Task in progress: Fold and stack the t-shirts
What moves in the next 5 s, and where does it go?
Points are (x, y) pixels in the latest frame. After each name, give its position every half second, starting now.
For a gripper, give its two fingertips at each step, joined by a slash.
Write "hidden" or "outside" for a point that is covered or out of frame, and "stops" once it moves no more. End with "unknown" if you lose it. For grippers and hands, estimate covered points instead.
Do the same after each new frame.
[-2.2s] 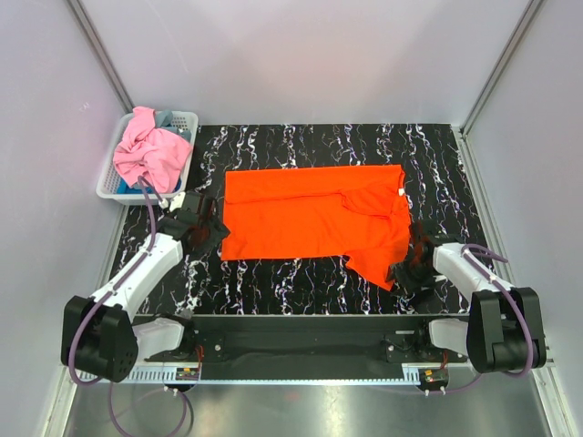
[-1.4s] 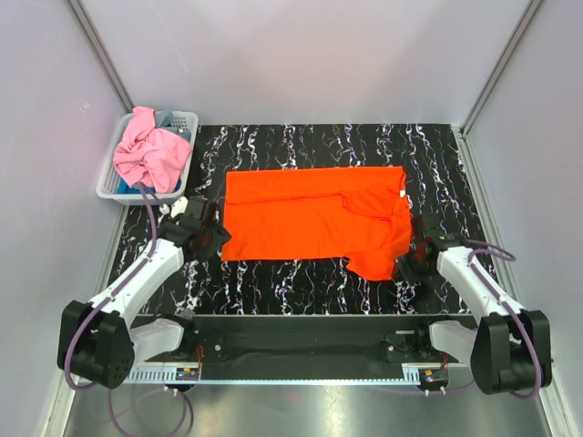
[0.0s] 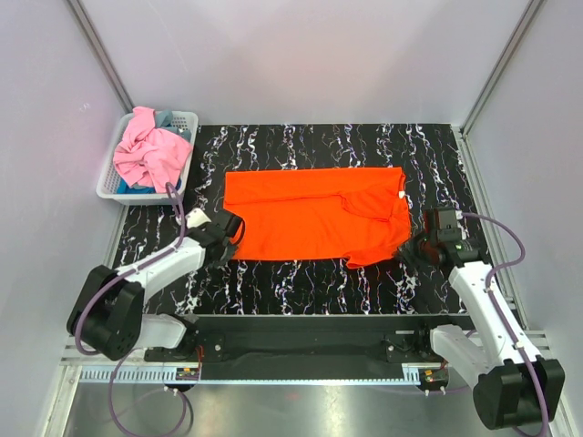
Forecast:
orange t-shirt: (316, 215) (314, 210) (315, 202) (314, 199) (311, 197) (310, 195) (312, 194) (312, 193) (312, 194) (310, 192) (310, 188)
left gripper: (235, 251)/(223, 265) (235, 240)/(229, 246) (231, 213)/(225, 218) (231, 199)/(226, 203) (229, 194)/(224, 199) (231, 190)/(222, 195) (236, 183)/(219, 192) (239, 181)/(219, 193) (238, 186)/(222, 196) stops
right gripper: (395, 252)/(400, 258) (393, 224)/(397, 229) (389, 196)/(393, 200) (388, 182)/(393, 186) (386, 178)/(390, 181) (383, 174)/(388, 178) (381, 175)/(389, 180) (381, 176)/(389, 180) (381, 175)/(389, 179) (382, 169)/(389, 173) (380, 161)/(386, 164)

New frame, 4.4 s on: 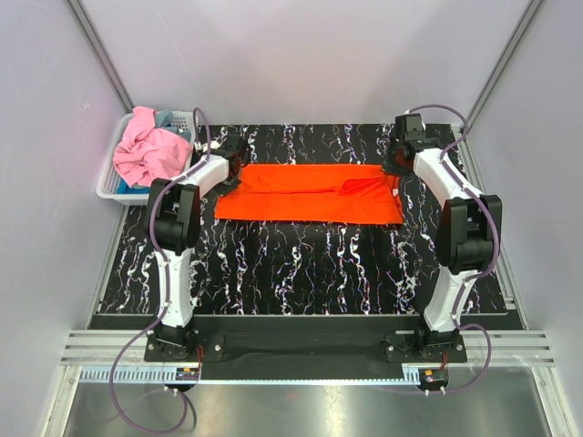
orange t-shirt: (310, 193) (310, 189) (310, 185) (310, 184) (310, 184) (310, 184) (313, 194) (317, 204) (318, 207) (318, 207) (320, 202)
left gripper: (237, 188)/(222, 196) (236, 188)/(222, 196) (236, 188)/(222, 196) (237, 179)/(219, 190) (248, 174)/(223, 187) (257, 190)/(227, 201) (256, 208)/(227, 219) (259, 211)/(229, 222) (264, 210)/(231, 217) (258, 212)/(227, 218) (254, 209)/(224, 217)
right gripper: (383, 171)/(389, 175) (380, 163)/(387, 166) (378, 154)/(384, 158) (382, 157)/(392, 163) (385, 175)/(398, 180) (392, 195)/(402, 198) (398, 204)/(407, 208) (405, 197)/(417, 208) (400, 169)/(412, 181) (399, 179)/(408, 187) (398, 171)/(406, 178)

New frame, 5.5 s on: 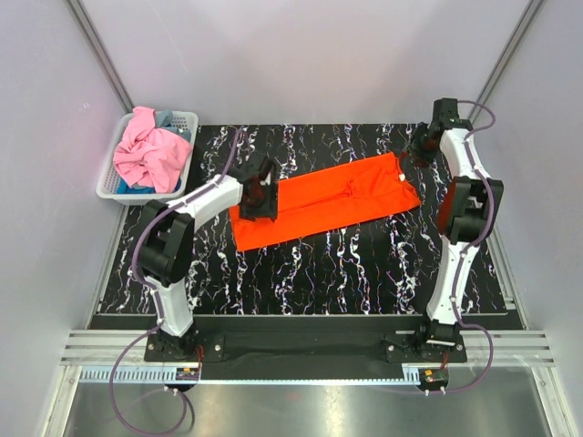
orange t-shirt: (323, 201) (324, 206) (323, 216) (320, 222) (330, 218) (335, 213) (337, 210) (337, 210) (336, 210) (335, 210) (329, 213)
left gripper: (275, 219)/(244, 218) (268, 245)/(242, 244) (275, 258)/(247, 259) (282, 257)/(252, 257) (275, 255)/(248, 254) (282, 256)/(255, 251) (286, 261)/(261, 254) (282, 258)/(259, 253) (280, 247)/(254, 244) (278, 242)/(250, 240) (272, 244)/(244, 244)
right gripper: (405, 153)/(420, 166) (408, 169)/(424, 184) (408, 186)/(420, 197) (409, 186)/(416, 193) (413, 180)/(419, 185) (418, 170)/(423, 174) (427, 151)/(436, 159) (426, 150)/(440, 161) (416, 166)/(431, 179) (412, 176)/(424, 188) (412, 175)/(421, 185)

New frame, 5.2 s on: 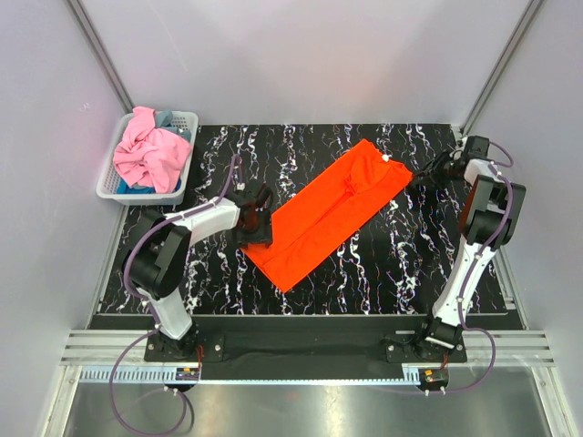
orange t-shirt: (327, 214) (327, 214) (327, 215) (332, 213) (337, 210) (336, 213) (332, 225) (328, 239) (328, 237) (334, 223) (336, 219)
left gripper: (270, 245)/(241, 246) (270, 246)/(242, 247) (272, 249)/(243, 252) (276, 243)/(248, 246) (276, 239)/(251, 240) (269, 250)/(252, 249) (269, 276)/(259, 275) (277, 295)/(269, 299) (285, 274)/(272, 281) (286, 264)/(273, 268) (287, 267)/(274, 270)
right gripper: (412, 175)/(420, 183) (412, 175)/(419, 182) (412, 175)/(418, 180) (413, 166)/(419, 171) (412, 162)/(420, 172) (402, 175)/(416, 188) (385, 184)/(406, 197) (385, 171)/(400, 181) (381, 164)/(388, 171) (379, 146)/(389, 152) (369, 145)/(381, 151)

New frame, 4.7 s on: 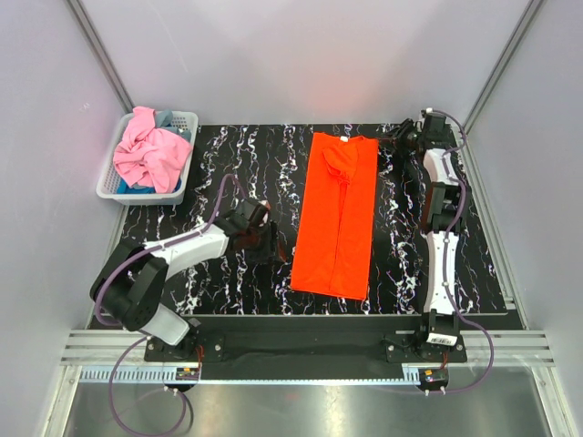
left gripper: (285, 260)/(272, 264) (288, 270)/(276, 273) (291, 281)/(279, 282) (293, 290)/(281, 290) (294, 290)/(281, 290) (292, 296)/(278, 297) (286, 299)/(273, 302) (294, 295)/(281, 296) (299, 297)/(287, 297) stops
right gripper: (379, 139)/(390, 146) (364, 148)/(377, 154) (350, 157)/(365, 162) (340, 172)/(356, 176) (336, 174)/(353, 179) (333, 182)/(350, 185) (332, 179)/(349, 182) (348, 218)/(365, 221) (366, 266)/(381, 269) (370, 289)/(383, 292) (371, 301)/(384, 302)

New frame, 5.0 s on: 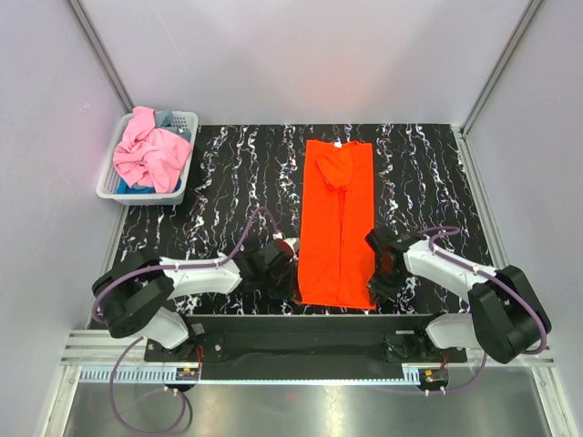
left gripper: (302, 300)/(289, 300) (301, 303)/(285, 303) (298, 304)/(283, 305) (298, 303)/(283, 303) (297, 302)/(282, 302) (294, 303)/(279, 303) (294, 305)/(281, 304) (294, 305)/(282, 304) (290, 304)/(284, 305) (291, 302)/(286, 304) (292, 294)/(288, 296)
right gripper: (371, 301)/(384, 302) (370, 294)/(384, 295) (367, 300)/(381, 302) (365, 303)/(380, 305) (363, 305)/(378, 308) (363, 304)/(378, 306) (361, 309)/(376, 311) (361, 310)/(376, 311) (362, 310)/(370, 313) (362, 306)/(368, 310) (361, 298)/(366, 302)

